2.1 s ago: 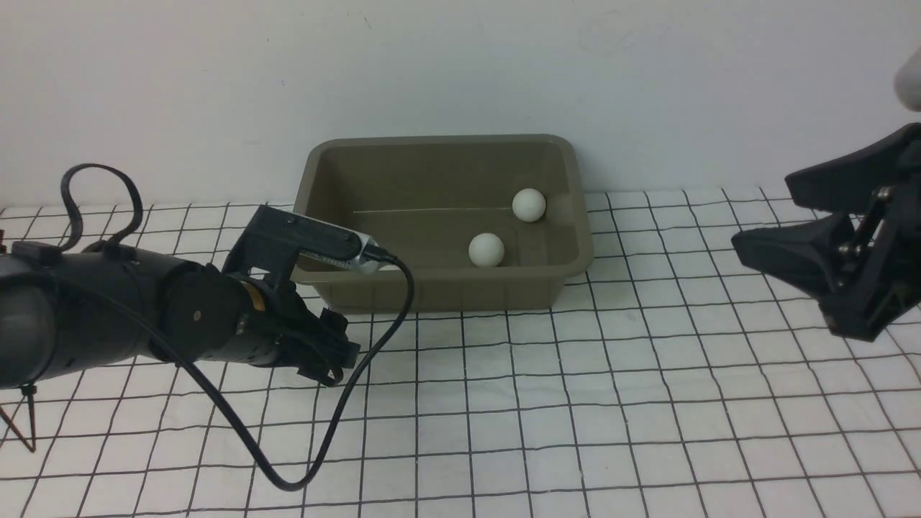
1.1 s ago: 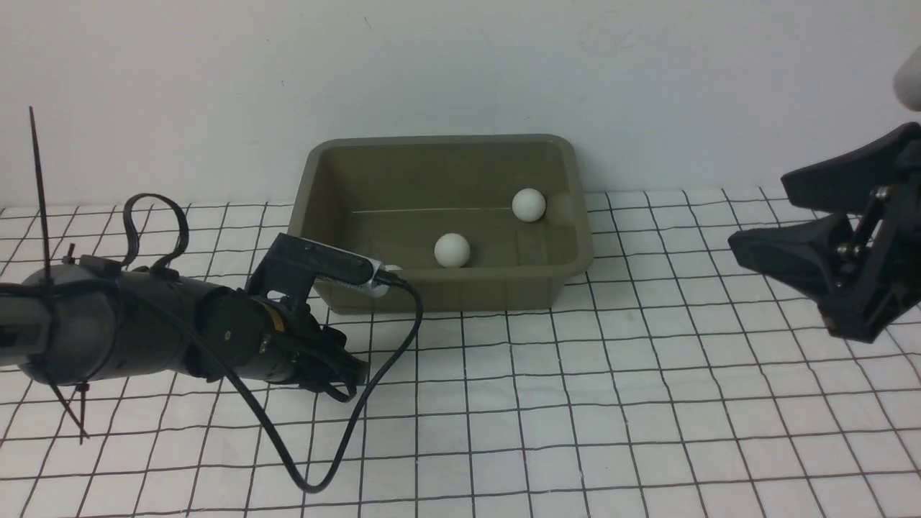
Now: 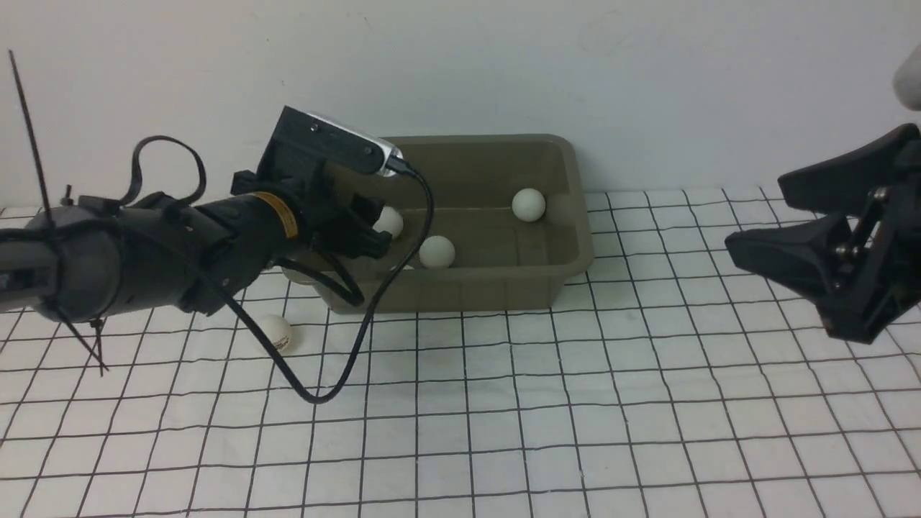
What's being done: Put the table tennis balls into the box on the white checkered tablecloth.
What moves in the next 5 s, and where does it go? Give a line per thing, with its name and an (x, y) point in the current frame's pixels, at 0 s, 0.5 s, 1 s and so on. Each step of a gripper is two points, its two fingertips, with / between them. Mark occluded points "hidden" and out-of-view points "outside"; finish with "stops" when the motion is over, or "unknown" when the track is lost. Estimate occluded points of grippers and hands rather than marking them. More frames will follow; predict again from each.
white table tennis ball: (386, 223) (403, 212) (422, 212) (432, 213) stops
white table tennis ball: (273, 335) (273, 335) hidden hidden hidden hidden hidden hidden (382, 208) (388, 207) (383, 189)
robot's left gripper: (351, 186)/(390, 205) (184, 197)/(238, 216) (239, 326)/(273, 348) (272, 316)/(309, 342) (243, 300)/(281, 326) (254, 327)/(289, 351) (264, 323)/(294, 343) (367, 162)/(400, 185) (382, 199)/(411, 214) (375, 212)/(405, 226) (374, 177)/(413, 197)
robot's right gripper: (739, 246)/(781, 196) (734, 256)/(775, 206) (730, 257)/(770, 207) (725, 266)/(763, 216) (724, 268)/(762, 217) (718, 263)/(756, 211) (718, 263)/(756, 211) (718, 264)/(755, 213) (714, 274)/(749, 222) stops

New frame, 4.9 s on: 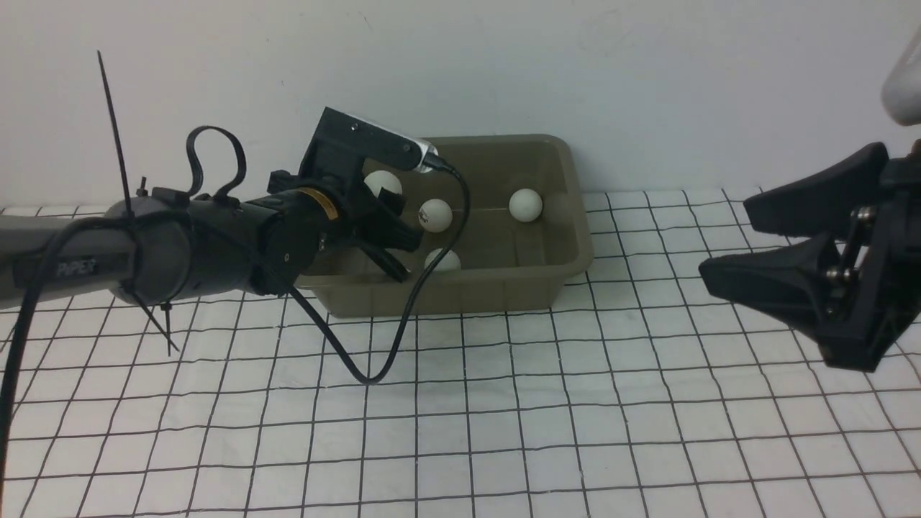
white table tennis ball: (383, 189) hidden hidden (354, 211) stops
robot's left gripper: (375, 180)/(411, 198) (350, 176)/(395, 198) (279, 124)/(335, 149) (220, 117)/(282, 148) (191, 152)/(238, 185) (74, 128)/(120, 159) (90, 161)/(121, 184) (162, 130)/(187, 144) (256, 107)/(273, 120) (183, 204)/(201, 213) (169, 185)/(196, 216)
robot's right gripper: (712, 272)/(747, 220) (712, 272)/(747, 219) (712, 272)/(747, 219) (709, 270)/(745, 218) (707, 285)/(740, 231) (705, 288)/(738, 234) (706, 286)/(738, 233) (706, 294)/(737, 240) (705, 295)/(737, 240) (704, 298)/(735, 243) (698, 298)/(729, 245)

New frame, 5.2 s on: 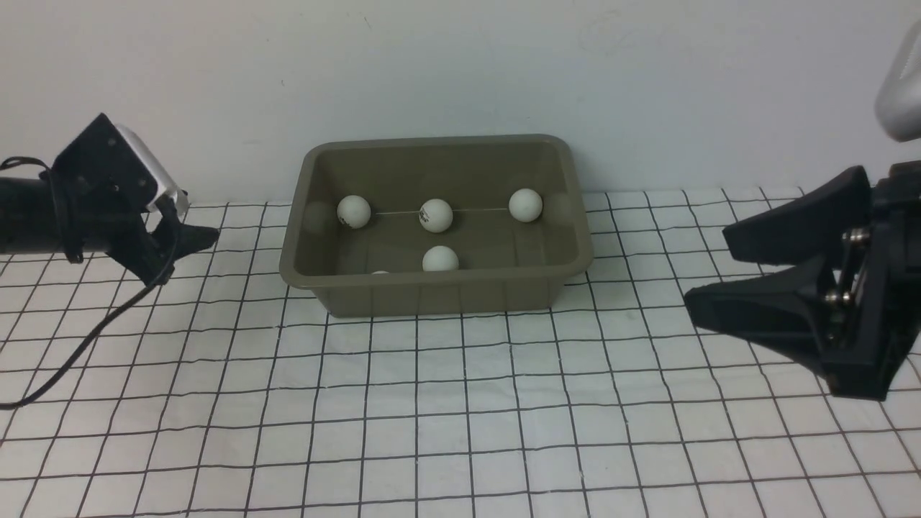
robot's left gripper: (188, 202)/(212, 235) (211, 170)/(236, 197) (260, 205)/(277, 239) (290, 207)/(310, 238) (290, 218)/(308, 243) (302, 216)/(320, 240) (292, 220)/(310, 240) (272, 241)/(286, 256) (267, 212)/(290, 238) (273, 194)/(290, 222) (279, 204)/(293, 236)
robot's right gripper: (697, 301)/(727, 248) (695, 309)/(724, 254) (694, 311)/(723, 257) (693, 313)/(721, 258) (691, 316)/(717, 261) (691, 316)/(717, 262) (690, 316)/(717, 262) (690, 315)/(717, 261) (689, 314)/(716, 260) (687, 321)/(712, 266) (686, 322)/(712, 267)

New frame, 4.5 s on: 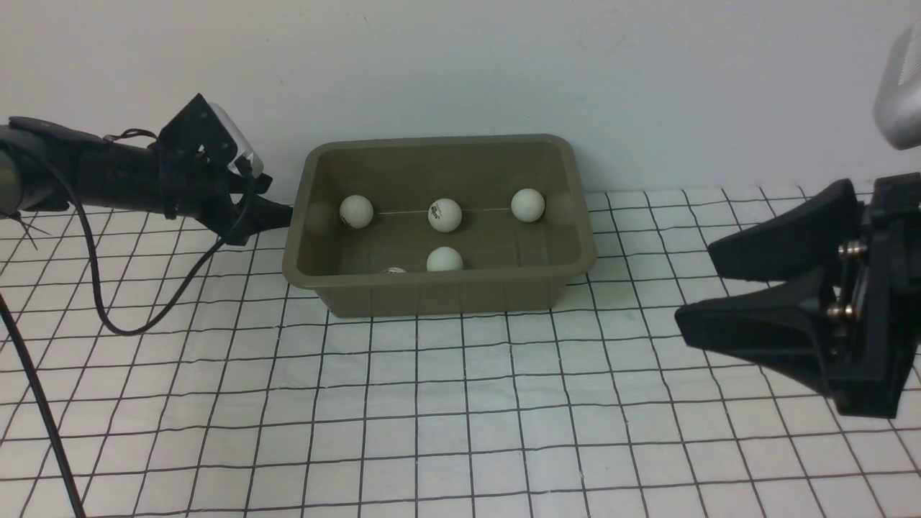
white table tennis ball: (445, 214) (445, 214) (445, 214) (446, 214) (446, 214) (446, 214) (448, 214) (448, 214) (448, 214) (468, 214) (485, 213)
white table tennis ball: hidden hidden hidden hidden hidden hidden hidden (345, 191) (385, 209) (419, 213) (430, 215)
robot's left gripper: (272, 191)/(290, 218) (278, 204)/(292, 236) (300, 207)/(314, 240) (303, 209)/(317, 242) (312, 216)/(325, 249) (311, 217)/(322, 241) (279, 190)/(293, 214) (332, 161)/(341, 186) (351, 153)/(365, 187) (273, 33)/(298, 64) (268, 5)/(296, 35)
robot's right gripper: (687, 321)/(712, 266) (686, 322)/(712, 267) (686, 323)/(712, 268) (686, 324)/(711, 268) (686, 324)/(711, 269) (686, 323)/(711, 268) (685, 322)/(711, 268) (685, 321)/(711, 266) (690, 293)/(720, 239) outside outside

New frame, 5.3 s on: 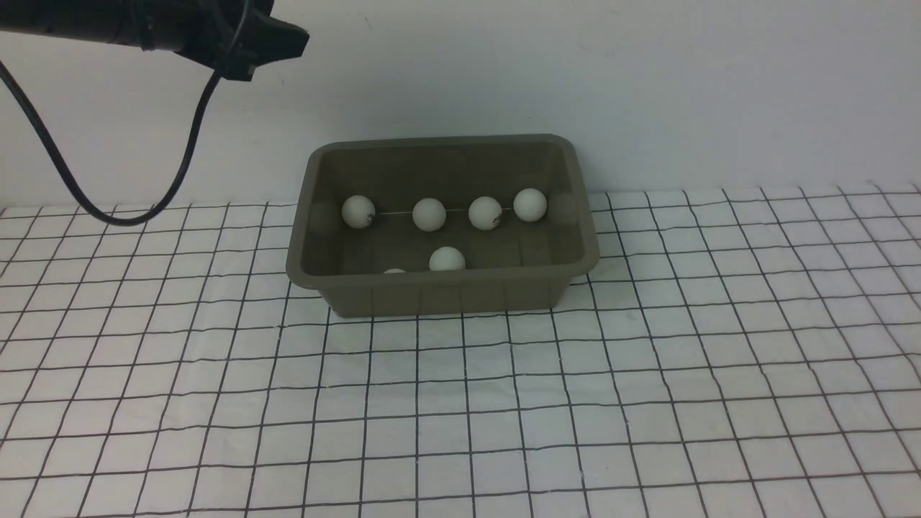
white table tennis ball: (485, 213) (466, 214) stops
white table tennis ball: (429, 214) (417, 216) stops
robot's left gripper: (275, 13)/(302, 42) (281, 21)/(306, 50) (290, 24)/(314, 52) (295, 32)/(318, 59) (295, 32)/(318, 59) (297, 36)/(320, 62) outside/(337, 19) outside (253, 27)/(299, 45) outside outside
robot's right gripper: outside outside outside (905, 499)/outside outside (895, 514)/outside stops

